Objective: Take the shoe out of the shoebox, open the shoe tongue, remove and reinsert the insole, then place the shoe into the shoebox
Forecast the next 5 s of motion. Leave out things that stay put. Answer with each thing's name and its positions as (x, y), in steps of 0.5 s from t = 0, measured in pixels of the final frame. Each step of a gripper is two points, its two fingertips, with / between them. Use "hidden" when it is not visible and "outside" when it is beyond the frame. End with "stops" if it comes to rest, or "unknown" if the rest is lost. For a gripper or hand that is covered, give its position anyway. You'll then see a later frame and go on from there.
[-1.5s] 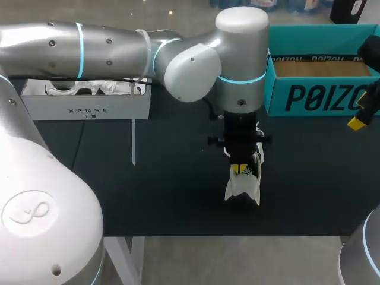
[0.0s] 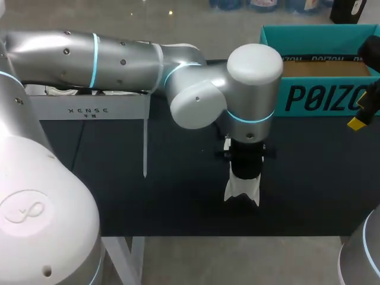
robot's left gripper: (242, 176)/(242, 176) (244, 166)/(241, 166) (257, 165)/(232, 166) (263, 149)/(232, 150) (253, 141)/(235, 141) (246, 153)/(246, 153) (240, 162)/(238, 163) (246, 155)/(224, 166) (248, 164)/(228, 184) (240, 162)/(236, 187) (240, 164)/(251, 188)

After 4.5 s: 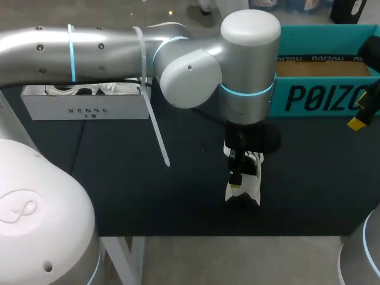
white sneaker with black sole: (244, 163) (244, 163) (244, 163) (244, 163) (244, 163) (244, 163) (244, 163) (244, 162) (237, 150) (198, 126) (180, 117)
robot's left gripper: (240, 162)/(236, 187) (240, 164)/(251, 188) (251, 171)/(257, 195) (247, 176)/(251, 200) (247, 177)/(248, 202) (243, 177)/(244, 202) (245, 174)/(246, 200) (245, 182)/(246, 192) (238, 182)/(238, 185) (195, 154)/(195, 157) (167, 143)/(166, 146)

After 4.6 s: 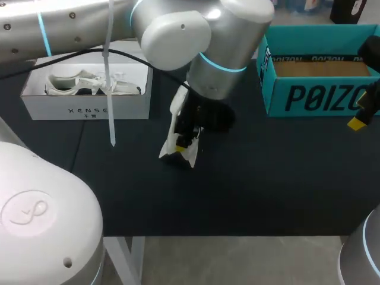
white sneaker with black sole: (189, 121) (178, 116) (177, 111) (162, 89) (130, 66) (105, 55) (102, 54) (90, 50) (78, 45) (82, 44) (88, 48)
robot's left gripper: (181, 149)/(181, 152) (166, 143)/(165, 146) (166, 143)/(165, 146) (138, 105)/(135, 107) (81, 67)/(77, 68) (53, 48)/(49, 49) (52, 50)/(48, 51) (25, 36)/(21, 36) (27, 31)/(24, 31) (38, 30)/(35, 30) (45, 35)/(42, 35)

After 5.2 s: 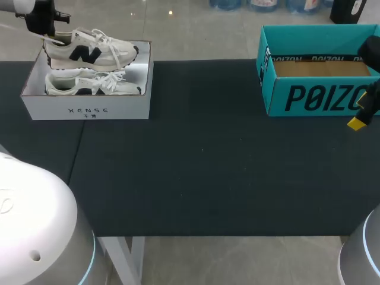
white sneaker with black sole: (91, 52) (93, 57) (95, 63) (96, 63) (97, 64) (98, 67) stops
robot's left gripper: (47, 40)/(44, 40) (52, 51)/(49, 51) (54, 59)/(51, 59) (54, 55)/(52, 55) (57, 58)/(55, 58) (60, 56)/(51, 55) (68, 43)/(42, 42) (61, 51)/(34, 49) (56, 74)/(27, 74) (53, 80)/(25, 81) (59, 80)/(32, 80)

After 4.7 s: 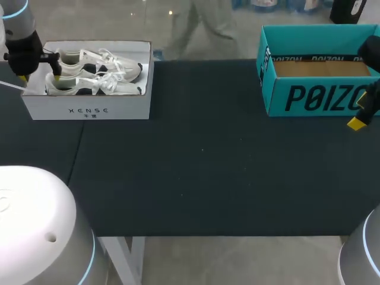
white sneaker with cream sole: (93, 88) (93, 88) (93, 88) (91, 77) (90, 66) (88, 55) (127, 77) (167, 99) (202, 119) (219, 135) (230, 149)
robot's left gripper: (56, 80)/(28, 81) (60, 81)/(34, 81) (61, 82)/(35, 83) (52, 84)/(44, 84) (46, 75)/(44, 75) (42, 42)/(40, 42) (63, 33)/(62, 34) (114, 69)/(112, 69) (153, 102)/(151, 102) (176, 121)/(174, 121) (185, 130)/(183, 130)

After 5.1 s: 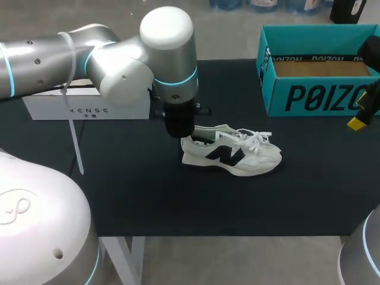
robot's left gripper: (185, 132)/(184, 132) (188, 137)/(183, 137) (188, 108)/(161, 117) (161, 106)/(135, 123) (160, 107)/(134, 125) (153, 122)/(132, 144) (154, 132)/(141, 159) (161, 133)/(150, 158) (166, 138)/(157, 161) (174, 140)/(168, 163) (184, 143)/(178, 166)

